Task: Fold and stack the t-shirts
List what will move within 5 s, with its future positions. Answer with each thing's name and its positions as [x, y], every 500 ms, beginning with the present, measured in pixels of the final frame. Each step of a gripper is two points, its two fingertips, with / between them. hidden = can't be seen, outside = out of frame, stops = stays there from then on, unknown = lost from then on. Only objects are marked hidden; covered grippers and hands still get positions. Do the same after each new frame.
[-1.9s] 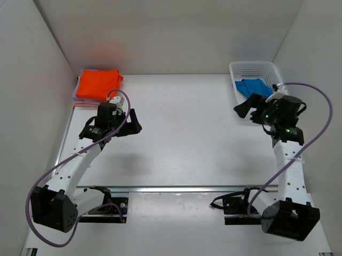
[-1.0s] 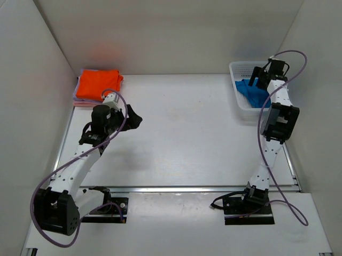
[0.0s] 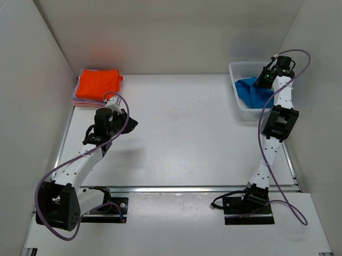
blue t-shirt: [256, 92] [242, 54] [187, 129] [180, 133] [177, 134] [176, 135] [169, 131] [171, 127] [166, 141] stops
robot's left gripper: [137, 122]/[137, 122] [134, 121]/[135, 121] [132, 126]/[133, 126] [149, 147]/[158, 147] [167, 151]/[171, 150] [167, 150]/[167, 150] [113, 115]/[113, 115] [110, 116]/[110, 116] [110, 124]/[110, 124] [117, 131]/[117, 131] [117, 127]/[117, 127]
robot's right gripper: [254, 85]/[255, 86] [254, 43]/[256, 43] [186, 102]/[188, 101] [190, 119]/[199, 118] [181, 135]/[189, 132] [179, 140]/[180, 139] [216, 106]/[218, 106] [230, 115]/[232, 115] [218, 127]/[227, 128] [205, 142]/[213, 142] [204, 136]/[206, 136]

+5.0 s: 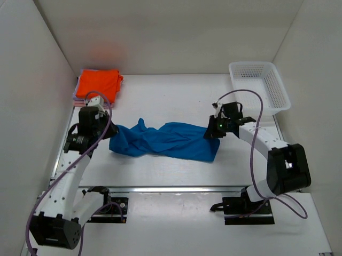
blue t-shirt: [166, 141] [165, 112] [157, 132] [159, 133] [158, 133] [158, 133] [158, 133] [160, 133] [160, 108] [153, 116] [163, 139]
robot's left gripper: [117, 127]/[117, 127] [103, 98]/[103, 98] [114, 131]/[114, 131] [117, 135]/[117, 135] [119, 136]/[119, 136] [121, 137]/[121, 137] [121, 138]/[121, 138] [121, 139]/[121, 139] [95, 74]/[95, 74] [77, 65]/[77, 65] [114, 84]/[114, 84]
robot's right gripper: [205, 136]/[206, 136] [222, 104]/[224, 104] [210, 140]/[218, 140] [190, 137]/[195, 137] [198, 143]/[203, 143] [212, 143]/[217, 143] [209, 141]/[214, 141] [208, 133]/[209, 133] [228, 87]/[229, 87] [243, 83]/[245, 82] [216, 90]/[217, 90]

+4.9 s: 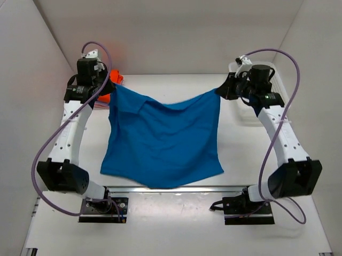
blue t-shirt: [163, 140] [166, 133] [170, 130] [171, 137] [171, 138] [171, 135] [171, 119] stops
robot's left gripper: [114, 85]/[114, 85] [96, 61]/[96, 61] [121, 151]/[123, 151] [125, 153]/[130, 152] [133, 156]/[138, 156] [138, 151]/[141, 150] [136, 124]/[139, 124] [128, 138]/[133, 136] [125, 153]/[134, 150] [131, 150]/[131, 150] [131, 150]/[131, 150]
robot's right gripper: [216, 90]/[217, 90] [232, 61]/[233, 61] [221, 142]/[227, 143] [220, 147]/[229, 148] [218, 154]/[227, 155] [214, 147]/[222, 148] [212, 118]/[220, 119] [215, 122]/[224, 122] [219, 131]/[227, 132] [223, 130]/[230, 132] [227, 134]/[229, 134]

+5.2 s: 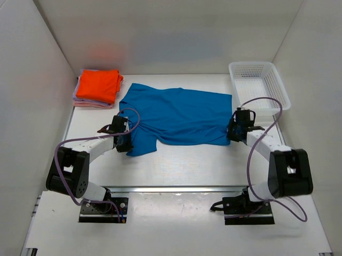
blue t-shirt: [172, 118] [173, 119] [173, 119] [173, 119] [173, 116] [172, 103] [159, 125] [176, 149] [167, 97] [168, 103] [170, 114]
robot's left gripper: [131, 150]/[131, 150] [131, 150]/[131, 150] [131, 150]/[131, 150] [131, 150]/[131, 150] [128, 142]/[128, 142] [95, 78]/[95, 78] [90, 59]/[90, 59] [125, 91]/[125, 91] [105, 45]/[105, 45] [103, 78]/[103, 78] [94, 53]/[94, 53]
robot's right gripper: [228, 137]/[230, 137] [224, 155]/[227, 156] [226, 152]/[233, 155] [225, 151]/[229, 153] [228, 136]/[230, 137] [250, 88]/[251, 88] [257, 69]/[259, 69] [225, 95]/[226, 95] [240, 49]/[241, 49] [243, 87]/[245, 87] [254, 61]/[256, 60]

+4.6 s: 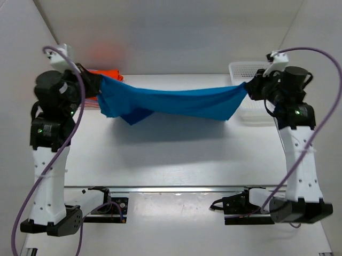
blue t-shirt: [168, 102] [170, 115] [169, 118] [169, 120] [172, 128] [172, 131] [172, 130] stops
robot's left gripper: [101, 74]/[101, 74] [98, 54]/[98, 54] [122, 59]/[122, 59] [107, 57]/[107, 57] [122, 133]/[122, 133] [126, 146]/[126, 146] [123, 139]/[123, 139] [121, 134]/[121, 134] [110, 124]/[120, 119] [124, 142]/[124, 142] [127, 150]/[127, 150]
robot's right gripper: [246, 85]/[247, 84] [251, 62]/[253, 61] [224, 73]/[226, 72] [240, 59]/[242, 59] [231, 133]/[233, 133] [231, 153]/[232, 153] [231, 152]/[233, 153] [231, 145]/[232, 146] [228, 141]/[239, 143] [222, 146]/[225, 147] [215, 152]/[217, 152]

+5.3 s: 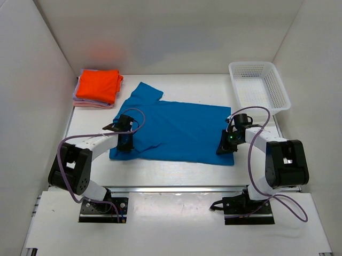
blue t-shirt: [172, 129] [175, 133] [176, 135] [176, 135] [176, 135] [176, 135] [176, 135] [175, 137] stops
robot's left gripper: [129, 151]/[129, 151] [132, 162]/[132, 162] [128, 152]/[128, 152] [124, 112]/[133, 111] [130, 93]/[141, 91] [134, 97]/[145, 96] [139, 100]/[139, 100] [129, 114]/[129, 114] [126, 114]/[126, 114] stops
robot's right gripper: [218, 153]/[219, 153] [224, 156]/[226, 156] [227, 157]/[228, 157] [219, 120]/[229, 121] [221, 111]/[232, 114] [219, 112]/[230, 115] [218, 112]/[229, 115] [215, 108]/[227, 111] [212, 104]/[225, 106] [213, 106]/[225, 109] [216, 105]/[225, 107]

